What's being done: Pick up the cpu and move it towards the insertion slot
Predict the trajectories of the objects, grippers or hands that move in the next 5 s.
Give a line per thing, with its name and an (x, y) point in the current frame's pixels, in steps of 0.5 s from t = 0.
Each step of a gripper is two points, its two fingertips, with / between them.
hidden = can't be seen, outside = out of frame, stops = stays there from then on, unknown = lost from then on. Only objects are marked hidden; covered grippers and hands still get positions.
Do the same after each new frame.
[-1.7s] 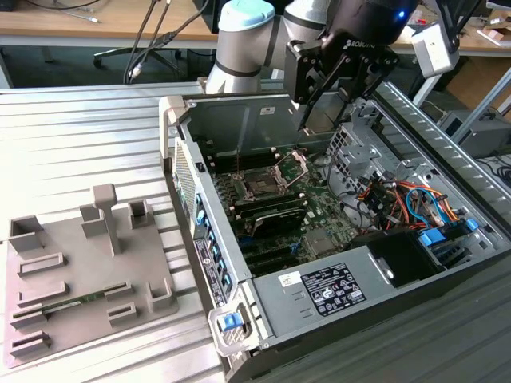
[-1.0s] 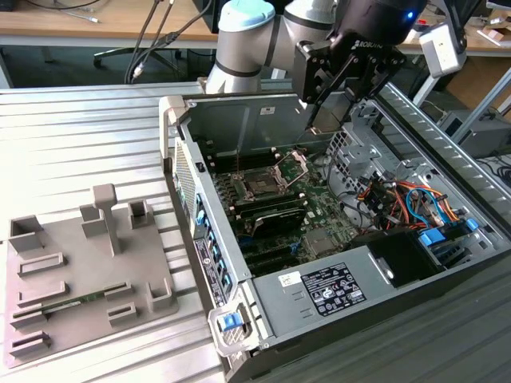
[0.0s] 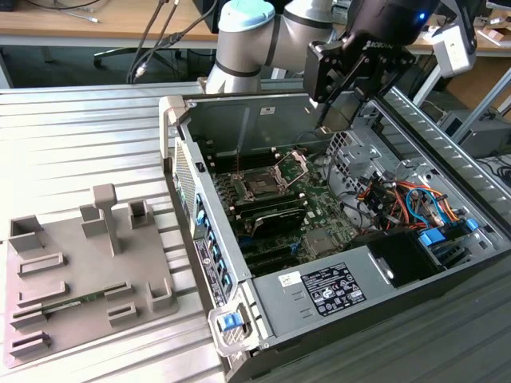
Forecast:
square CPU chip: (336, 123) (342, 122) (347, 121) (351, 120) (362, 120) (371, 119) (381, 119) (384, 118) (388, 118) (391, 118) (395, 117)
black two-finger gripper: (317, 128)/(350, 124) (323, 127)/(356, 123) (329, 127)/(361, 123) (334, 126)/(365, 122) (344, 126)/(375, 122) (354, 125)/(384, 121) (364, 124)/(393, 120) (368, 123)/(396, 119) (372, 123)/(400, 119) (375, 122)/(403, 118) (379, 122)/(407, 118)

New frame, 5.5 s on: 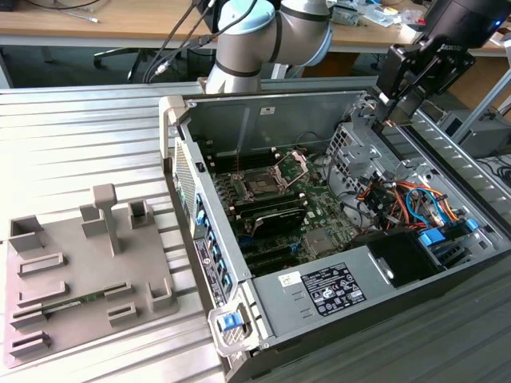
square CPU chip: (398, 117) (401, 117) (405, 117) (408, 117) (411, 116) (414, 115) (416, 115) (415, 116) (414, 117) (412, 117) (409, 118)
black two-finger gripper: (382, 122)/(410, 118) (385, 122)/(413, 118) (389, 121)/(416, 117) (393, 120)/(420, 117) (396, 120)/(423, 117) (400, 120)/(426, 116) (402, 120)/(428, 116) (401, 121)/(426, 117) (400, 121)/(426, 117) (398, 122)/(424, 118) (394, 122)/(420, 119)

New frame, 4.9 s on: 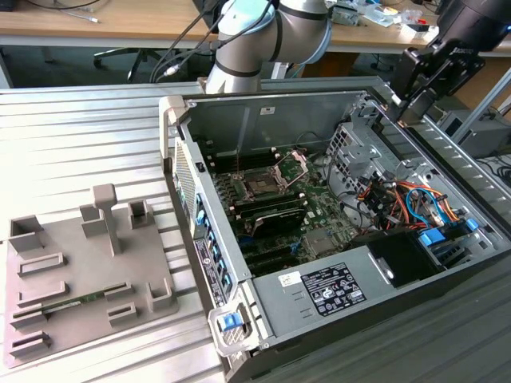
square CPU chip: (410, 118) (408, 119) (407, 119) (405, 119) (403, 119) (402, 120) (400, 120) (399, 121) stops
black two-finger gripper: (394, 122)/(421, 119) (393, 123)/(419, 119) (391, 123)/(418, 120) (389, 124)/(416, 120) (387, 124)/(414, 120) (386, 125)/(413, 121) (384, 125)/(412, 121) (383, 126)/(411, 122) stops

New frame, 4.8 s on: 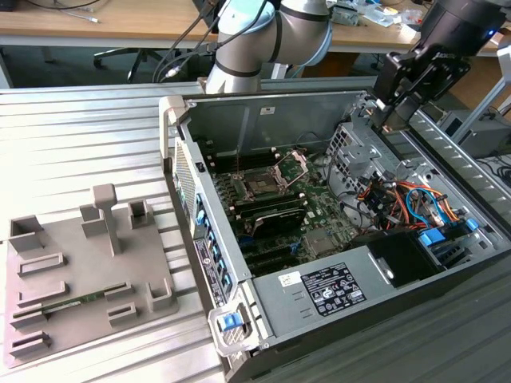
square CPU chip: (396, 122) (395, 123) (395, 123) (394, 124) (393, 124) (392, 124) (391, 125) (390, 126) (388, 127) stops
black two-finger gripper: (380, 127)/(408, 123) (379, 127)/(407, 123) (379, 128)/(407, 124) (378, 128)/(406, 124) (377, 129)/(405, 125) (376, 129)/(404, 125) (375, 130)/(403, 126) (374, 131)/(402, 127) (372, 132)/(400, 128) stops

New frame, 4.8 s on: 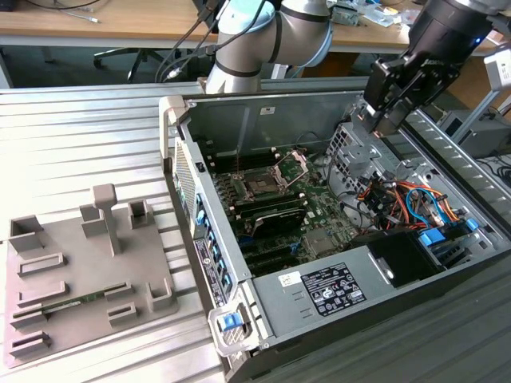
square CPU chip: (386, 128) (385, 128) (384, 129) (382, 130) (381, 131) (380, 131) (377, 132) (375, 133) (373, 134) (371, 134) (369, 135)
black two-finger gripper: (370, 132)/(398, 128) (369, 133)/(397, 129) (368, 134)/(396, 130) (366, 134)/(394, 130) (365, 135)/(393, 131) (364, 136)/(392, 132) (361, 137)/(389, 133) (359, 138)/(387, 134) (357, 138)/(385, 134) (355, 139)/(383, 135) (353, 140)/(381, 136)

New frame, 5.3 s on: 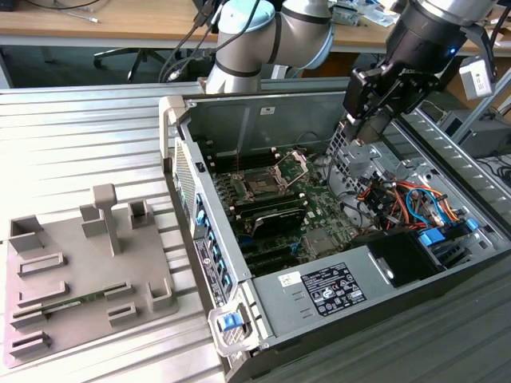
square CPU chip: (368, 136) (367, 136) (365, 137) (363, 138) (361, 138) (359, 139) (357, 139) (356, 140) stops
black two-finger gripper: (352, 140)/(380, 136) (351, 141)/(379, 137) (349, 142)/(377, 138) (347, 143)/(374, 139) (345, 143)/(373, 139) (343, 144)/(371, 140) (341, 145)/(370, 140) (340, 145)/(369, 141) stops

